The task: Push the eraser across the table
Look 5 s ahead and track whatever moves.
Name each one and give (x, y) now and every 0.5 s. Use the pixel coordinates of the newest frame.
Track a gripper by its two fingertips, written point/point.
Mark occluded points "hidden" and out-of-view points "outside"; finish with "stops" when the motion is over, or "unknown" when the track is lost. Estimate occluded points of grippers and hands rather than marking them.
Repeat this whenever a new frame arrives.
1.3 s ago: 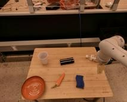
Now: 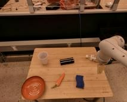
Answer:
robot's right gripper: (98, 73)/(94, 59) (96, 72)/(92, 58) (89, 68)/(85, 55) (84, 66)/(80, 54) (81, 66)/(76, 54) (80, 67)/(75, 56) (79, 67)/(73, 56) (78, 67)/(72, 56) (77, 67)/(71, 56) (76, 66)/(71, 56) (75, 65)/(72, 58)

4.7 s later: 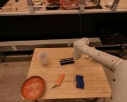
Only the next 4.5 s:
black eraser with white stripes: (67, 61) (67, 61) (67, 61) (66, 61) (63, 60) (61, 60) (61, 59) (60, 58) hidden hidden
robot's right gripper: (75, 65)/(71, 57) (75, 64)/(73, 59) (75, 61)/(74, 60) (72, 63)/(72, 62) (70, 64)/(70, 64) (67, 66)/(67, 65) (65, 67)/(64, 66) (62, 67)/(62, 66) (60, 67)/(59, 66) (59, 68)/(58, 67)

